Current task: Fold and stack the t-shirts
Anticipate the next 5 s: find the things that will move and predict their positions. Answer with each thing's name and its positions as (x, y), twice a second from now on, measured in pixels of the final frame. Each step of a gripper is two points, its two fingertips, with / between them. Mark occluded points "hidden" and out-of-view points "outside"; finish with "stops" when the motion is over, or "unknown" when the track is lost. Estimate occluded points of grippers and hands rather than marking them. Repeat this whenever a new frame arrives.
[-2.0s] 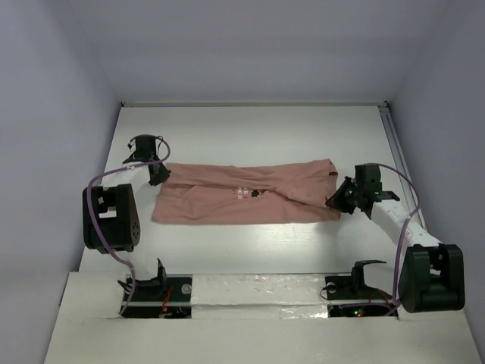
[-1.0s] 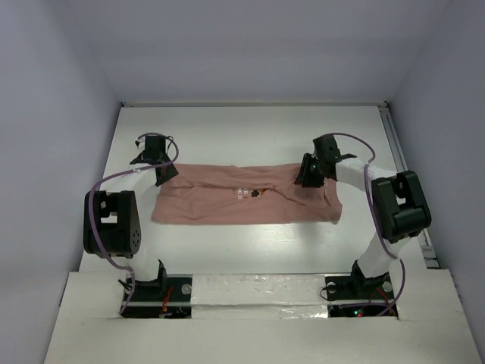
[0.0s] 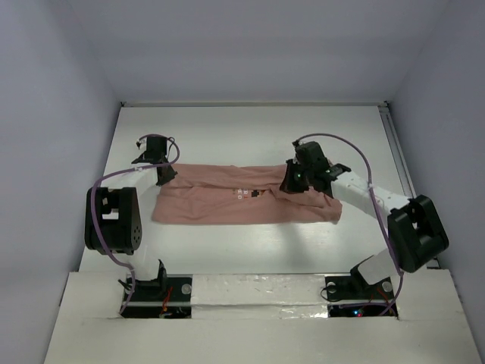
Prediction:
robot's left gripper: (167, 179)/(168, 178) (167, 178)/(169, 177) (182, 168)/(184, 166) (201, 178)/(204, 177) (204, 177)/(206, 176) (206, 178)/(209, 177) (185, 171)/(191, 167) (178, 176)/(184, 172) (177, 171)/(182, 167) (172, 170)/(177, 165) (167, 174)/(173, 168)
robot's right gripper: (283, 187)/(283, 187) (276, 219)/(279, 219) (299, 189)/(304, 190) (299, 197)/(299, 197) (312, 221)/(312, 221) (310, 196)/(310, 196) (322, 212)/(322, 212) (333, 165)/(336, 167) (327, 160)/(330, 162) (331, 161)/(331, 161) (337, 159)/(339, 161)

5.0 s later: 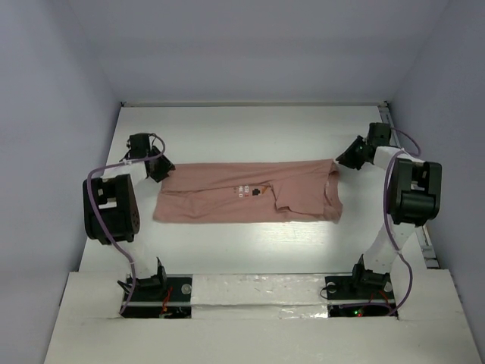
pink t-shirt: (250, 192) (250, 192) (251, 193) (251, 193) (238, 175) (231, 165) (234, 167) (247, 175) (265, 188) (269, 190) (269, 190)
robot's left gripper: (167, 174)/(173, 168) (185, 169)/(195, 163) (172, 179)/(180, 171) (192, 152)/(194, 151) (194, 150)/(197, 149) (190, 130)/(192, 129) (194, 128)/(196, 127) (198, 140)/(201, 139) (209, 197)/(219, 195) (205, 239)/(217, 238) (208, 248)/(219, 247)
robot's right gripper: (337, 159)/(339, 161) (308, 182)/(308, 182) (318, 209)/(318, 209) (310, 182)/(310, 182) (270, 123)/(272, 124) (259, 154)/(259, 154) (234, 199)/(241, 203) (257, 204)/(257, 204) (302, 217)/(315, 227) (280, 256)/(292, 262) (273, 271)/(280, 275)

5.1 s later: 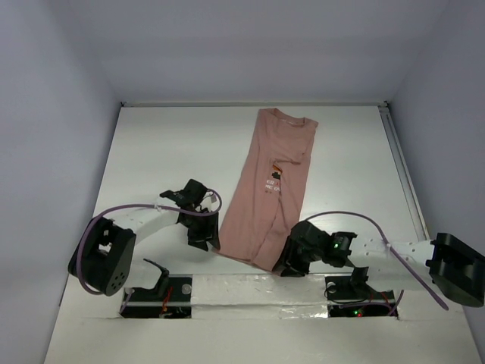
pink t-shirt: (269, 190) (269, 190) (269, 189) (273, 178) (276, 168) (277, 164) (277, 160) (277, 160) (275, 161) (270, 166) (270, 166)
robot's left gripper: (209, 249)/(219, 248) (212, 249)/(222, 248) (218, 251)/(220, 251) (235, 197)/(237, 197) (248, 167)/(250, 167) (249, 151)/(251, 151) (242, 148)/(256, 146) (248, 179)/(250, 178) (241, 194)/(243, 194) (243, 187)/(246, 187) (233, 199)/(238, 198)
robot's right gripper: (272, 271)/(279, 275) (274, 270)/(279, 274) (277, 274)/(277, 274) (299, 233)/(299, 233) (311, 188)/(311, 188) (307, 170)/(307, 170) (306, 159)/(315, 164) (280, 175)/(280, 175) (281, 159)/(281, 159) (291, 137)/(291, 137) (296, 213)/(296, 213)

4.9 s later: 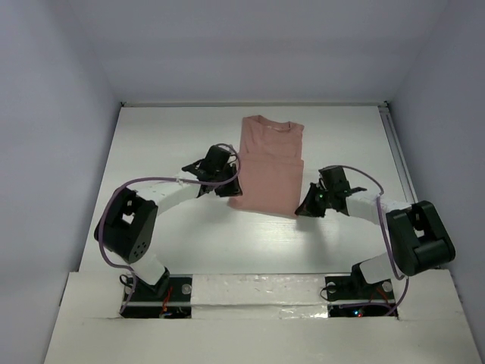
pink t-shirt: (270, 166) (270, 167) (270, 167) (270, 167) (267, 181) (266, 174) (266, 161) (267, 158) (265, 161) (258, 168) (256, 168)
robot's left gripper: (238, 193)/(242, 192) (222, 201)/(231, 200) (226, 203)/(234, 201) (232, 204)/(235, 203) (228, 220)/(230, 220) (232, 152)/(235, 152) (235, 130)/(240, 129) (232, 130)/(238, 128) (239, 172)/(241, 172) (236, 161)/(239, 160) (225, 154)/(228, 153)
robot's right gripper: (297, 212)/(297, 212) (296, 204)/(306, 209) (291, 213)/(297, 217) (294, 215)/(295, 216) (301, 225)/(301, 225) (310, 172)/(310, 172) (304, 142)/(304, 142) (303, 136)/(303, 136) (285, 181)/(285, 181) (283, 164)/(283, 164) (279, 147)/(279, 147)

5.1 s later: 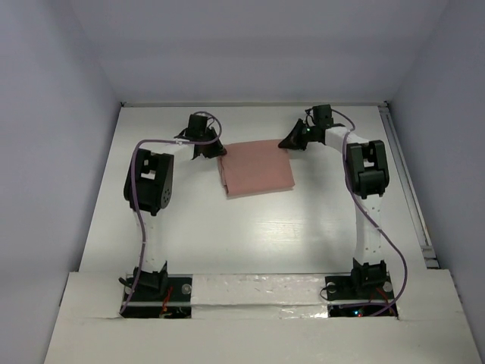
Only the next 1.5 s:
robot's left gripper: (223, 153)/(225, 152) (209, 130)/(220, 124) (165, 107)/(190, 99) (150, 129)/(178, 119)
robot's right gripper: (280, 146)/(280, 146) (282, 134)/(282, 134) (319, 123)/(335, 128) (341, 142)/(361, 151)

